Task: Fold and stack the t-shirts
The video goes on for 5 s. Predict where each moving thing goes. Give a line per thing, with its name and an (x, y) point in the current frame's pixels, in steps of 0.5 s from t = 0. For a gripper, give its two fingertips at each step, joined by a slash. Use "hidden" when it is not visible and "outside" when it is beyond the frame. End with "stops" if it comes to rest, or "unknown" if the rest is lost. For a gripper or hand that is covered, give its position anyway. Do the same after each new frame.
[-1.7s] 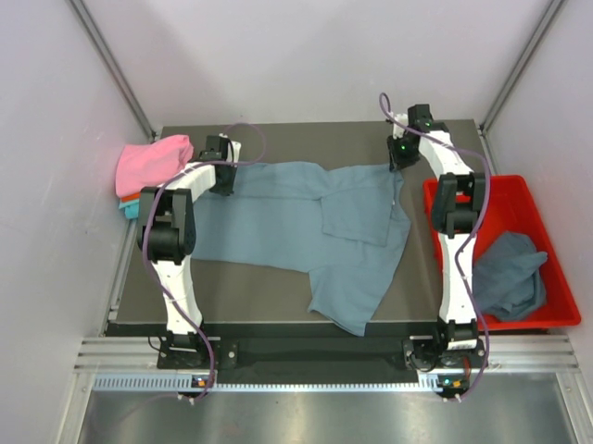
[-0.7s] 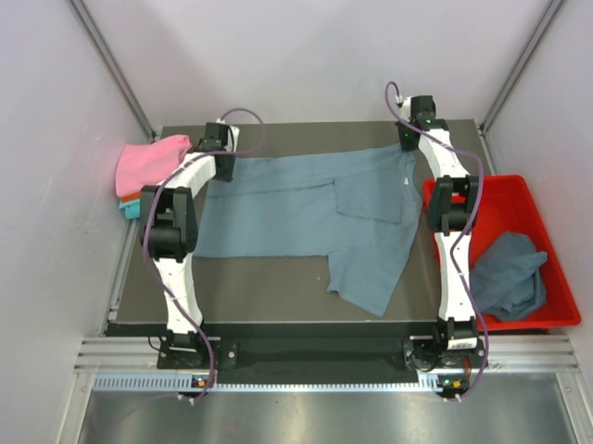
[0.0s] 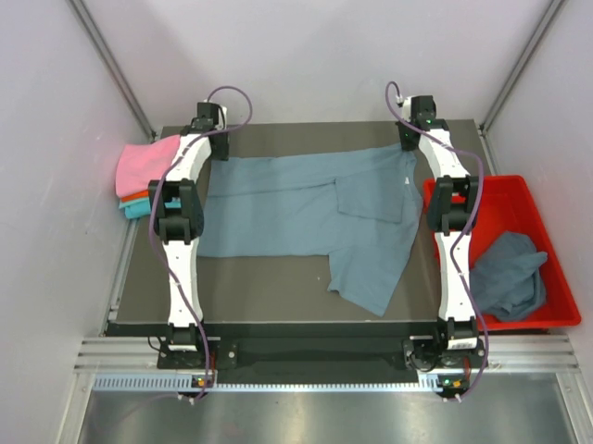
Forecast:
blue-grey t-shirt: (318, 214) (318, 214) (318, 214) (319, 208) (321, 200) stops
robot's left gripper: (211, 159)/(223, 159) (212, 163)/(223, 163) (218, 168)/(218, 168) (220, 161)/(220, 161) (220, 156)/(220, 156) (197, 138)/(215, 138) (191, 194)/(209, 195) (188, 196)/(206, 197) (187, 196)/(206, 196) stops
robot's right gripper: (407, 148)/(407, 148) (406, 149)/(406, 149) (406, 149)/(406, 149) (408, 144)/(408, 144) (409, 130)/(409, 129) (413, 119)/(444, 109) (378, 251)/(387, 229) (384, 291)/(384, 269) (386, 294)/(384, 277) (386, 301)/(383, 287) (389, 302)/(387, 291)

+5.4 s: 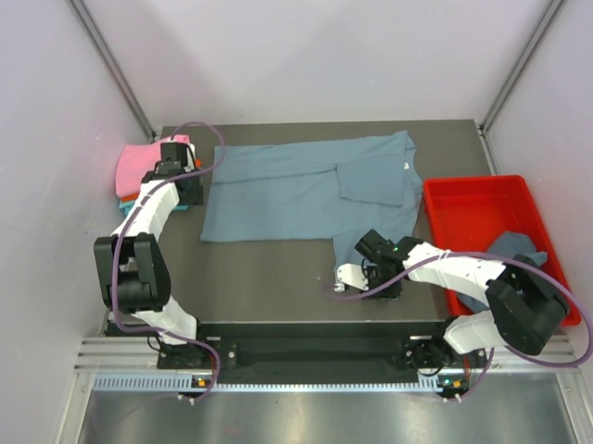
robot's left gripper: (179, 204)/(197, 203) (178, 221)/(196, 219) (189, 244)/(205, 239) (197, 245)/(208, 241) (204, 240)/(204, 240) (196, 235)/(202, 233) (199, 244)/(206, 241) (203, 239)/(204, 238) (200, 237)/(205, 235) (200, 239)/(207, 236) (205, 235)/(205, 235)
robot's right gripper: (387, 296)/(386, 288) (384, 280)/(384, 280) (378, 259)/(378, 259) (380, 255)/(380, 255) (383, 253)/(383, 253) (382, 252)/(382, 252) (381, 252)/(381, 252) (381, 252)/(381, 252) (381, 251)/(381, 251) (381, 251)/(381, 251) (386, 247)/(386, 247)

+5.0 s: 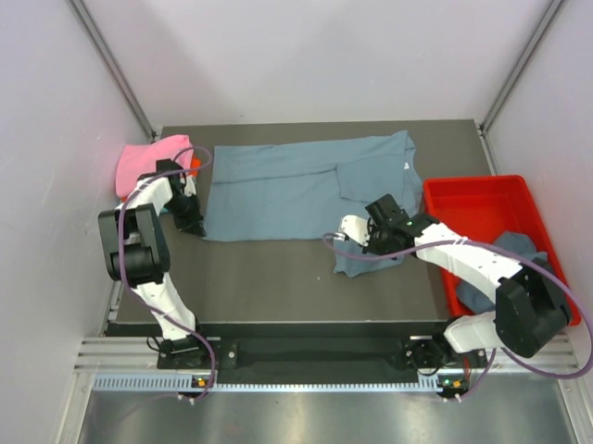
blue-grey t-shirt: (321, 196) (319, 190) (316, 181) (316, 176) stops
robot's left gripper: (205, 235)/(205, 235) (201, 214)/(201, 214) (203, 192)/(203, 192) (213, 172)/(213, 172) (215, 158)/(215, 158) (212, 165)/(212, 165) (209, 164)/(209, 164) (200, 161)/(215, 159) (203, 166)/(218, 164) (228, 172)/(241, 170) (227, 186)/(239, 183)
robot's right gripper: (386, 247)/(386, 247) (397, 214)/(397, 214) (399, 169)/(399, 169) (402, 133)/(402, 133) (395, 112)/(395, 112) (399, 124)/(399, 124) (403, 117)/(403, 117) (396, 129)/(410, 116) (394, 135)/(416, 119) (362, 155)/(381, 147) (367, 192)/(387, 184)

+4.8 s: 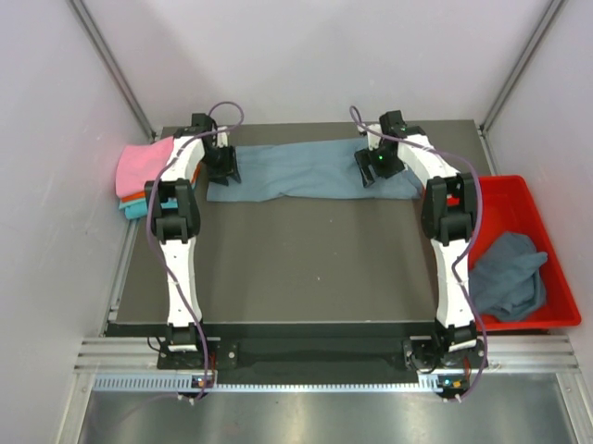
blue-grey t-shirt: (315, 170) (317, 176) (322, 182) (322, 182) (322, 182) (319, 189) (316, 200) stops
robot's left gripper: (229, 185)/(240, 182) (224, 197)/(235, 194) (216, 220)/(229, 217) (202, 200)/(216, 198) (212, 199)/(213, 198) (215, 225)/(215, 225) (211, 250)/(215, 249) (203, 238)/(212, 237) (234, 231)/(239, 231) (242, 232)/(246, 231) (242, 231)/(247, 231)
robot's right gripper: (366, 186)/(386, 178) (369, 204)/(388, 196) (372, 216)/(391, 208) (374, 187)/(395, 176) (372, 149)/(395, 136) (365, 156)/(387, 147) (362, 160)/(383, 152) (319, 168)/(335, 156) (331, 165)/(344, 157) (336, 170)/(343, 165) (338, 167)/(343, 164)

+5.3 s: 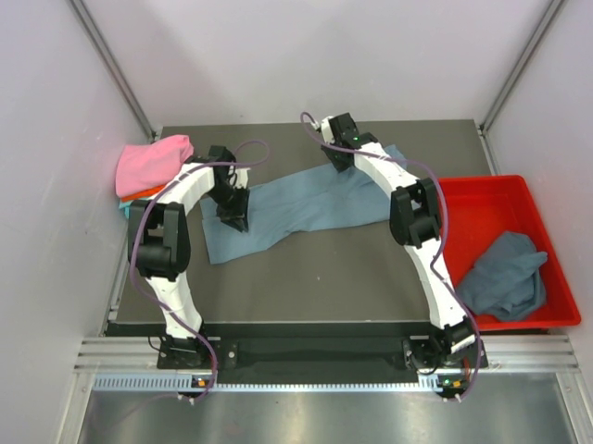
robot's left gripper: (243, 231)/(248, 231) (244, 231)/(249, 231) (249, 230)/(253, 230) (251, 229)/(255, 230) (252, 230)/(256, 230) (252, 230)/(256, 230) (241, 225)/(252, 227) (214, 228)/(227, 227) (217, 234)/(229, 233) (208, 225)/(220, 224) (201, 224)/(213, 222)
robot's right gripper: (338, 168)/(343, 165) (340, 168)/(340, 168) (336, 163)/(336, 163) (332, 162)/(332, 162) (328, 160)/(328, 160) (320, 162)/(332, 154) (352, 137)/(374, 130) (393, 192)/(411, 197) (400, 201)/(419, 203) (412, 204)/(422, 204) (415, 195)/(417, 195)

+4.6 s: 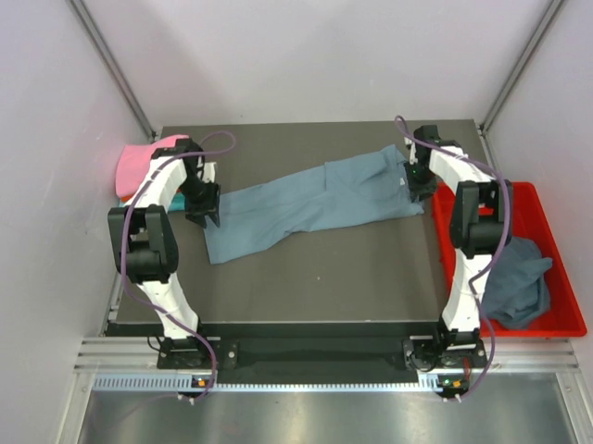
robot's left gripper: (207, 227)/(219, 226) (201, 219)/(213, 218) (202, 217)/(214, 216) (202, 228)/(214, 226) (206, 252)/(219, 250) (227, 261)/(239, 261) (223, 265)/(236, 265) (227, 267)/(228, 267) (243, 274)/(243, 274) (278, 284)/(278, 284) (275, 294)/(279, 298)
robot's right gripper: (414, 201)/(419, 200) (410, 192)/(418, 191) (407, 195)/(413, 194) (409, 188)/(409, 188) (402, 170)/(402, 170) (399, 163)/(399, 163) (397, 160)/(397, 160) (393, 159)/(393, 159) (393, 144)/(393, 144) (389, 140)/(389, 140) (391, 139)/(398, 138)

